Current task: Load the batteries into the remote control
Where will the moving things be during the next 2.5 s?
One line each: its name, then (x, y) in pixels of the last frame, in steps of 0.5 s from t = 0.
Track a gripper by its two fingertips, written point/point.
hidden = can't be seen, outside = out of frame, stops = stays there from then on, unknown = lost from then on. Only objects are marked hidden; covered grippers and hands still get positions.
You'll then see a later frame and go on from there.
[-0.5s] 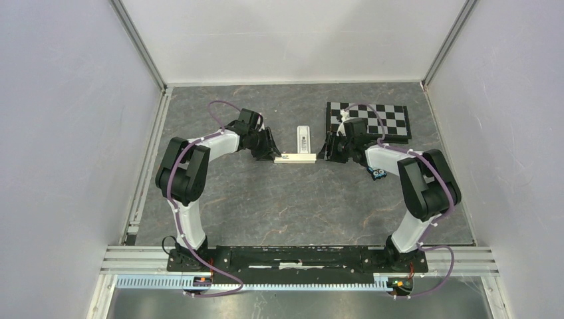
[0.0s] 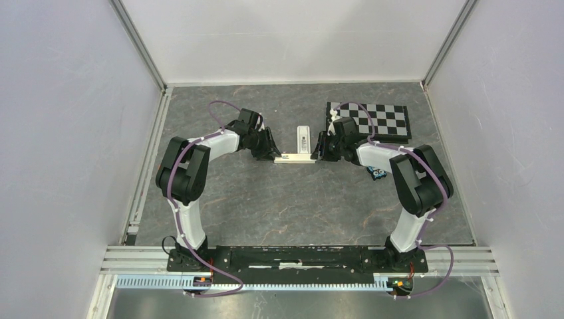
robot's left gripper: (273, 159)/(280, 156) (274, 159)/(280, 157) (275, 159)/(279, 157) (276, 159)/(280, 157) (256, 160)/(274, 152) (221, 132)/(243, 125)
robot's right gripper: (313, 157)/(319, 157) (316, 154)/(318, 155) (314, 157)/(314, 157) (312, 157)/(312, 157) (318, 149)/(329, 150) (370, 124)/(397, 131)

